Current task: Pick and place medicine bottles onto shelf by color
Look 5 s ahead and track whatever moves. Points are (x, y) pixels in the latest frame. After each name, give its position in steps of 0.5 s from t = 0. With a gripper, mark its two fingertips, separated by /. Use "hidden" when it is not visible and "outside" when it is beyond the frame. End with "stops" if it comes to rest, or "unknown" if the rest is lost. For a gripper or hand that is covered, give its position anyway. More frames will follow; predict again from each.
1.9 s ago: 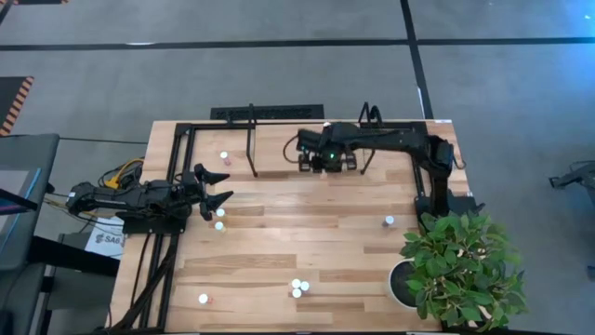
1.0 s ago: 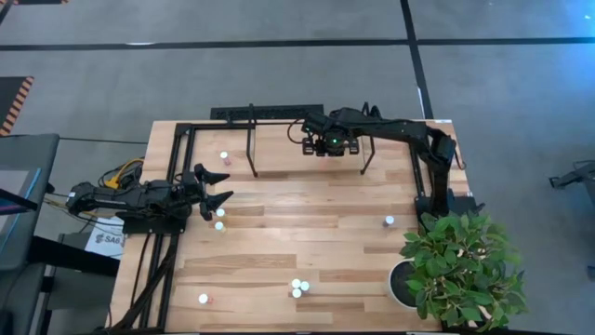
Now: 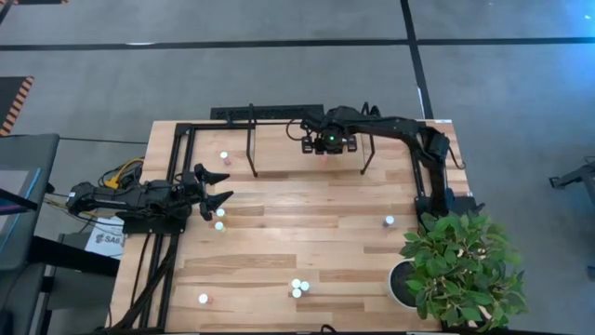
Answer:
robot's left gripper: (230, 176)/(234, 191) (230, 176)/(234, 191) (230, 176)/(234, 191) (230, 176)/(234, 191) (230, 176)/(234, 191) (230, 176)/(234, 191) (230, 176)/(234, 191) (230, 176)/(234, 191) (230, 176)/(234, 191) (231, 179)/(232, 197) (216, 162)/(220, 182)
robot's right gripper: (320, 153)/(328, 153) (318, 152)/(329, 152) (319, 142)/(337, 141) (337, 134)/(355, 132) (364, 129)/(374, 127) (379, 138)/(387, 133) (379, 149)/(386, 144) (377, 154)/(385, 150) (376, 159)/(385, 156) stops

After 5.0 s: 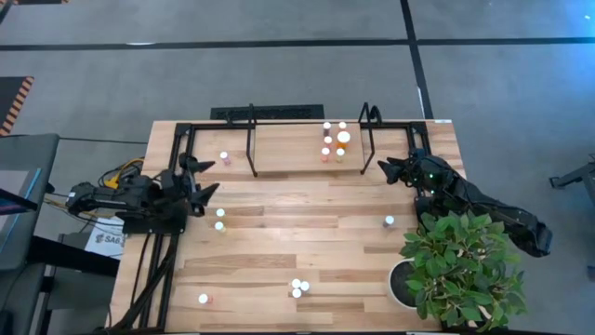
yellow bottle with white cap: (221, 214) (221, 214) (221, 214) (221, 214) (221, 214) (221, 214) (221, 214) (222, 214) (222, 214) (225, 212) (242, 203)
robot's left gripper: (216, 162)/(220, 182) (203, 147)/(209, 166) (225, 135)/(234, 145) (231, 159)/(246, 155) (211, 198)/(229, 191) (213, 209)/(230, 202) (213, 211)/(231, 206) (216, 214)/(231, 211) (221, 213)/(227, 212) (225, 211)/(230, 210) (239, 204)/(245, 204)

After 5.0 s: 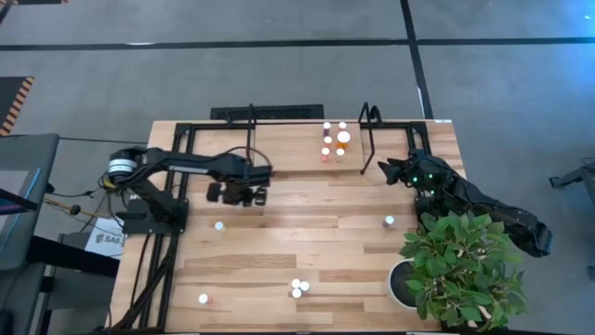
yellow bottle with white cap: (242, 203) hidden hidden hidden hidden hidden hidden hidden hidden hidden (272, 136)
robot's left gripper: (239, 204)/(245, 204) (266, 189)/(272, 191) (280, 170)/(285, 174) (284, 158)/(287, 163) (281, 141)/(284, 146) (274, 133)/(276, 138) (272, 134)/(273, 139) (271, 135)/(272, 140) (272, 134)/(274, 140) (273, 126)/(277, 136) (279, 111)/(287, 122)

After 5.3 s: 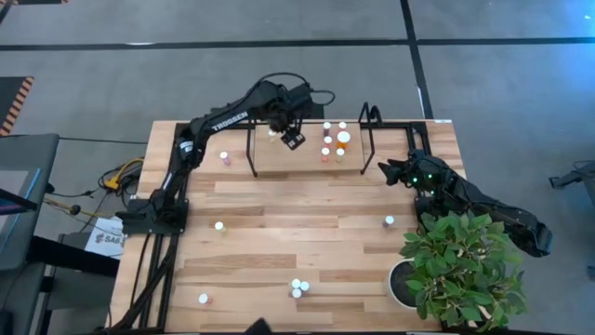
robot's left gripper: (277, 125)/(286, 136) (264, 158)/(271, 165) (222, 213)/(228, 215) (213, 229)/(222, 230) (212, 221)/(229, 223) (213, 226)/(230, 226) (215, 225)/(230, 225) (221, 227)/(226, 227) (229, 226)/(234, 227) (244, 217)/(248, 218) (268, 202)/(272, 205)

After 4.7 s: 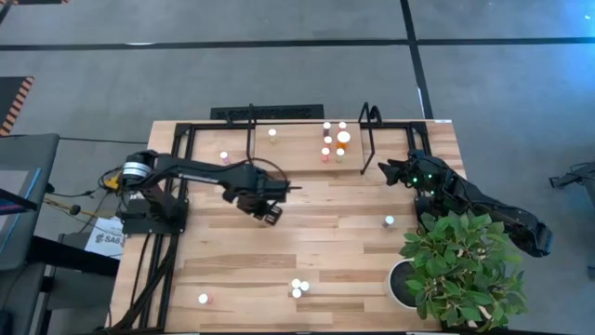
robot's left gripper: (255, 211)/(259, 213) (277, 194)/(279, 198) (278, 172)/(280, 176) (279, 156)/(281, 160) (275, 150)/(276, 154) (275, 151)/(276, 155) (274, 149)/(275, 154) (274, 147)/(275, 152) (273, 150)/(274, 154) (273, 147)/(274, 151) (271, 145)/(274, 153)

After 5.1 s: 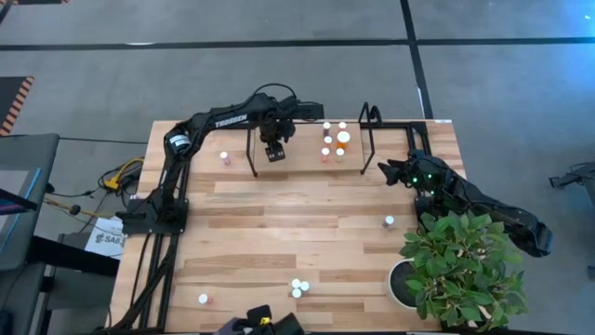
robot's left gripper: (272, 143)/(275, 152) (271, 136)/(275, 150) (274, 139)/(282, 152) (279, 175)/(294, 184) (247, 225)/(263, 233) (202, 271)/(218, 276) (195, 300)/(211, 303) (197, 298)/(214, 301) (202, 298)/(212, 300) (206, 296)/(213, 298) (221, 282)/(228, 285)

